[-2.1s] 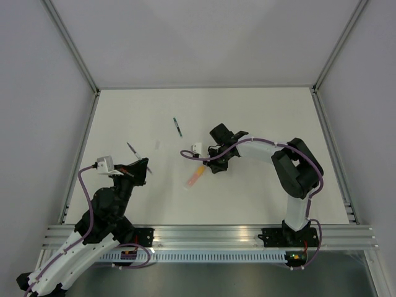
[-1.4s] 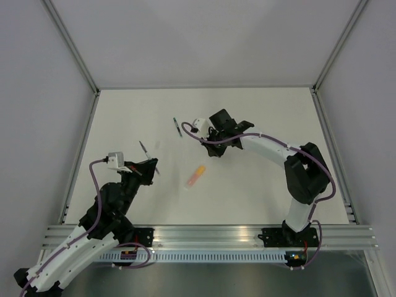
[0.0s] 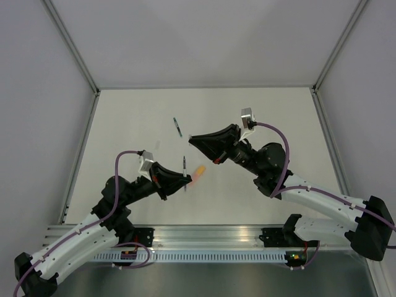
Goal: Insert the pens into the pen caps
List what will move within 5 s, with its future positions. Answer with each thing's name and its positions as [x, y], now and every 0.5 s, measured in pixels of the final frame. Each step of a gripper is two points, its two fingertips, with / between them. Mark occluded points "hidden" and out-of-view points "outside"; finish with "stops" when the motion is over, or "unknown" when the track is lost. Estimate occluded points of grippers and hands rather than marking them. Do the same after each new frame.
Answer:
clear purple-tinted pen cap: [190, 140] [183, 145] [180, 150] [179, 151] [179, 151] [179, 151] [179, 150] [178, 149] [179, 148] [179, 151] [179, 155]
robot's right gripper: [190, 138]/[191, 138] [182, 144]/[182, 144] [181, 148]/[181, 148] [180, 150]/[180, 150] [179, 149]/[179, 149] [179, 149]/[179, 149] [179, 149]/[179, 149] [178, 145]/[178, 145] [179, 145]/[179, 145] [179, 147]/[179, 147] [179, 154]/[179, 154]

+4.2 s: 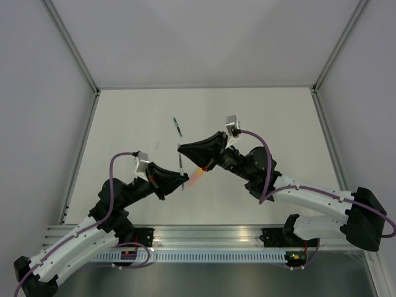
purple and white pen: [181, 172] [181, 172] [181, 174] [182, 173] [182, 172] [183, 172] [182, 174] [183, 175] [185, 177] stops
clear purple-tinted pen cap: [179, 149] [179, 153] [180, 158] [180, 158] [180, 157] [180, 157] hidden hidden hidden [189, 164] [188, 161]
robot's right gripper: [179, 147]/[179, 147] [178, 149]/[178, 148] [180, 157]/[180, 157] [178, 159]/[179, 158] [176, 163]/[180, 152] [173, 157]/[177, 149] [175, 155]/[175, 155] [180, 160]/[180, 160] [184, 160]/[184, 160] stops

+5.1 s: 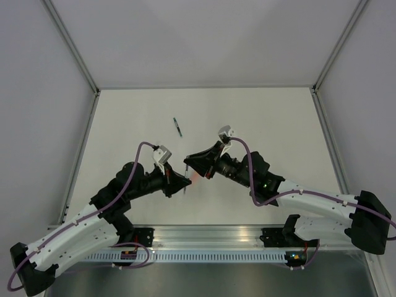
clear purple-tinted pen cap: [187, 161] [184, 157] hidden hidden hidden hidden [183, 168] stops
green pen: [178, 127] [178, 127] [178, 127] [178, 127] [178, 127] [178, 127] [178, 127] [178, 127] [178, 127] [175, 128] [181, 138]
robot's left gripper: [190, 179]/[190, 179] [183, 175]/[183, 175] [180, 182]/[180, 182] [179, 183]/[181, 183] [177, 178]/[185, 179] [178, 134]/[188, 133] [162, 118]/[171, 116] [171, 124]/[179, 122] [172, 127]/[179, 126] [175, 127]/[175, 127] [179, 138]/[179, 138]
robot's right gripper: [184, 160]/[186, 158] [197, 152]/[209, 145] [213, 156]/[226, 149] [216, 157]/[228, 149] [216, 158]/[228, 151] [218, 172]/[228, 163] [225, 180]/[233, 170] [227, 181]/[234, 170] [226, 181]/[234, 170] [226, 181]/[233, 170] [222, 179]/[230, 167]

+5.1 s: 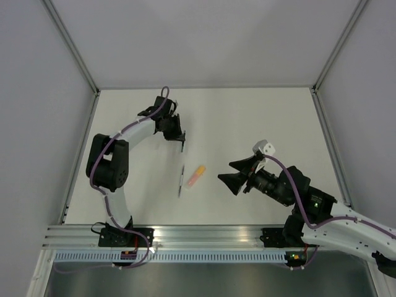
green pen: [183, 141] [198, 159] [201, 159] [201, 158] [204, 152] [201, 147] [209, 177] [217, 194] [218, 200] [216, 206] [212, 204]
robot's left gripper: [184, 140]/[184, 140] [199, 157]/[199, 157] [203, 156]/[203, 156] [203, 155]/[203, 155] [200, 153]/[205, 154] [185, 140]/[191, 154] [201, 160]/[206, 178] [211, 190]/[213, 203] [214, 193]/[215, 205] [220, 200]/[220, 208] [221, 204]/[221, 204]
robot's right gripper: [219, 174]/[229, 163] [212, 144]/[225, 140] [204, 148]/[215, 149] [201, 144]/[208, 145] [206, 140]/[206, 140] [202, 132]/[202, 132] [202, 161]/[202, 161] [209, 181]/[209, 181] [210, 187]/[210, 187] [206, 195]/[206, 195] [204, 195]/[207, 197]

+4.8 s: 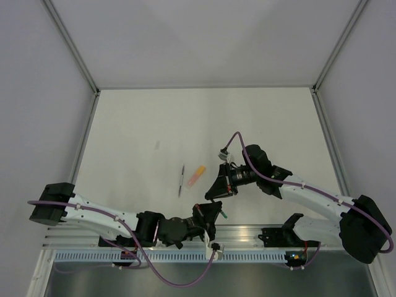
green pen: [217, 207] [205, 199] hidden [197, 154] [201, 155] [210, 149] [227, 141] [236, 143] [240, 145] stops
robot's left gripper: [222, 205]/[222, 205] [206, 190]/[206, 190] [195, 167]/[195, 167] [198, 152]/[198, 152] [209, 154]/[209, 154] [208, 151]/[212, 156] [183, 126]/[201, 128] [152, 126]/[167, 125] [153, 144]/[164, 145] stops
robot's right gripper: [206, 197]/[206, 197] [207, 170]/[214, 168] [219, 157]/[227, 143] [203, 168]/[209, 152] [201, 166]/[203, 153] [197, 164]/[197, 164] [222, 147]/[222, 147] [228, 152]/[228, 152] [232, 154]/[232, 154] stops

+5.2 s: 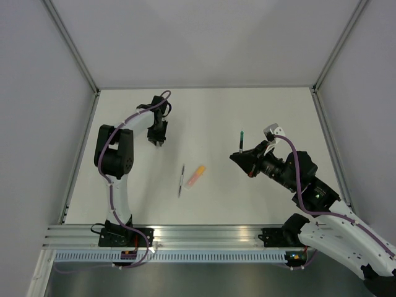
green pen: [241, 145] [237, 147] [228, 152] [215, 161] [211, 165] stops
clear pen cap: [157, 145] [167, 140] [188, 128] [200, 130] [209, 139] stops
robot's left gripper: [157, 145]/[161, 146] [164, 147]/[164, 147] [188, 124]/[188, 124] [201, 132]/[201, 132] [209, 139]/[209, 139] stops
robot's right gripper: [232, 154]/[232, 154] [232, 154]/[232, 154] [221, 162]/[221, 162] [207, 172]/[207, 172] [202, 177]/[202, 177] stops

